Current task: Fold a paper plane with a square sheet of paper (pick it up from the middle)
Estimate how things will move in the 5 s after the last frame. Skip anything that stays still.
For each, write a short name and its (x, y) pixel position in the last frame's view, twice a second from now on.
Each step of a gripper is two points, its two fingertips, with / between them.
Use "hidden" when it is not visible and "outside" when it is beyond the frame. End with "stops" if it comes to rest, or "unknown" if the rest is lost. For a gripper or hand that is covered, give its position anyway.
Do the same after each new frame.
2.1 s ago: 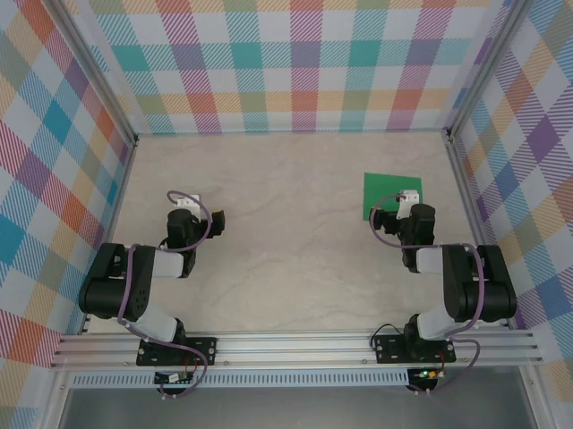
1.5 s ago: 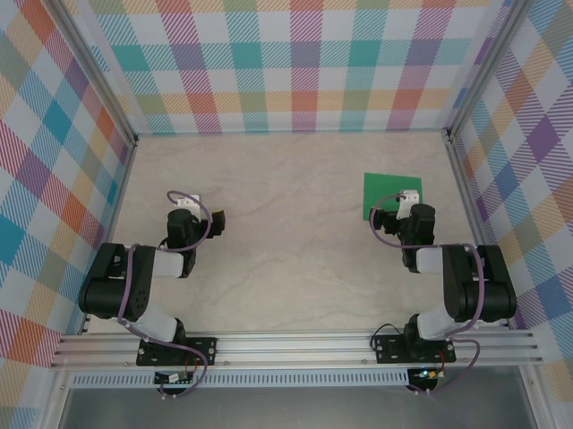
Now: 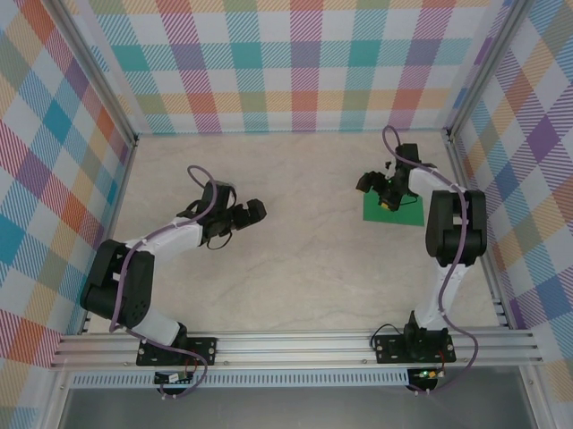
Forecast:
green square paper sheet: (393, 198) (383, 202) (360, 213) (346, 220) (344, 223) (341, 228) (340, 228) (336, 229) (334, 230) stops
robot's left gripper: (237, 223)/(262, 212) (236, 225)/(261, 215) (234, 226)/(259, 216) (233, 224)/(258, 214) (231, 229)/(257, 218) (232, 231)/(257, 221) (231, 232)/(256, 222) (231, 233)/(256, 222) (243, 236)/(268, 227) stops
robot's right gripper: (359, 191)/(378, 203) (351, 196)/(369, 206) (319, 222)/(338, 228) (323, 204)/(345, 210) (325, 224)/(346, 232) (313, 236)/(334, 244) (314, 247)/(334, 254) (300, 232)/(322, 237) (319, 228)/(340, 233) (318, 225)/(342, 229) (316, 230)/(345, 229)

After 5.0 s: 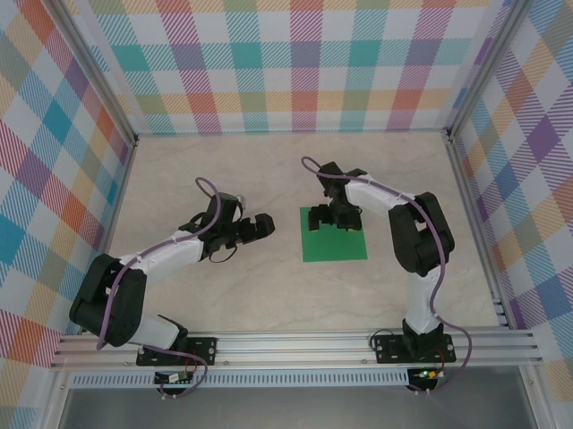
green square paper sheet: (333, 233) (333, 233) (333, 233) (333, 233) (334, 233) (336, 236) (308, 227) (313, 233) (320, 240) stops
robot's right gripper: (316, 230)/(345, 230) (316, 232)/(344, 230) (315, 233)/(343, 231) (317, 233)/(341, 231) (320, 232)/(339, 231) (328, 234)/(335, 234) (307, 222)/(314, 224) (319, 232)/(329, 238) (326, 236)/(341, 242) stops

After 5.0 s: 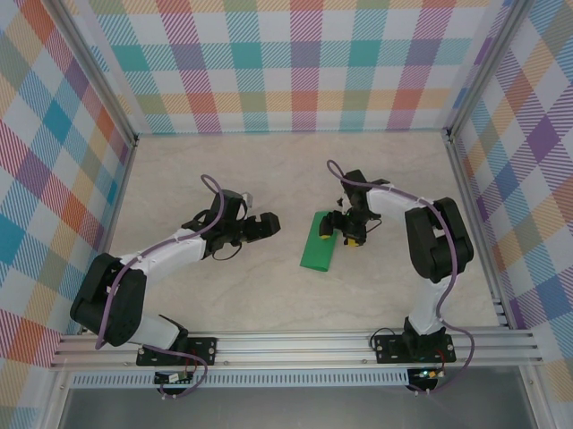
robot's left gripper: (255, 234)/(278, 226) (257, 234)/(277, 227) (271, 232)/(282, 228) (300, 233)/(300, 232) (316, 238)/(316, 238) stops
robot's right gripper: (323, 238)/(344, 244) (324, 239)/(345, 244) (324, 239)/(346, 245) (325, 240)/(346, 245) (325, 241)/(347, 246) (325, 240)/(346, 245) (331, 233)/(352, 239) (327, 233)/(328, 234) (329, 244)/(330, 245) (331, 247)/(332, 248) (330, 252)/(331, 253)

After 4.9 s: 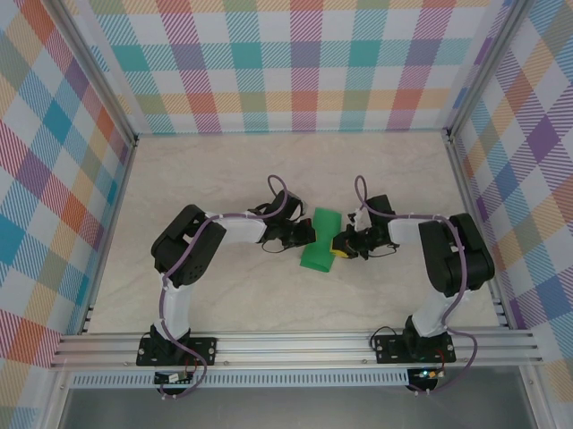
robot's right gripper: (330, 250)/(331, 251) (329, 253)/(330, 254) (327, 259)/(328, 259) (328, 263)/(329, 263) (328, 264)/(329, 265) (326, 270)/(328, 270) (325, 271)/(327, 272) (327, 251)/(329, 252) (329, 244)/(330, 245) (331, 227)/(333, 228) (333, 233)/(334, 235)

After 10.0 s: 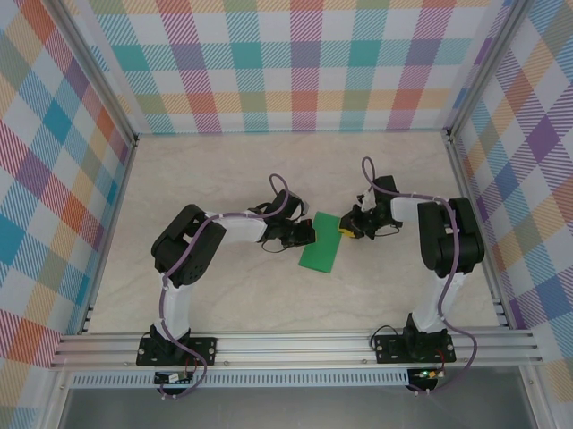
robot's left gripper: (315, 242)/(315, 242) (314, 242)/(314, 242) (314, 242)/(314, 242) (314, 242)/(314, 242) (314, 242)/(314, 242) (315, 242)/(315, 242) (314, 242)/(314, 242) (306, 241)/(311, 240) stops
robot's right gripper: (338, 230)/(340, 231) (332, 246)/(334, 247) (329, 246)/(331, 248) (326, 257)/(328, 259) (322, 270)/(325, 271) (324, 271)/(327, 272) (327, 251)/(332, 253) (331, 244)/(336, 247) (326, 237)/(330, 239) (333, 235)/(340, 238) (332, 237)/(338, 240)

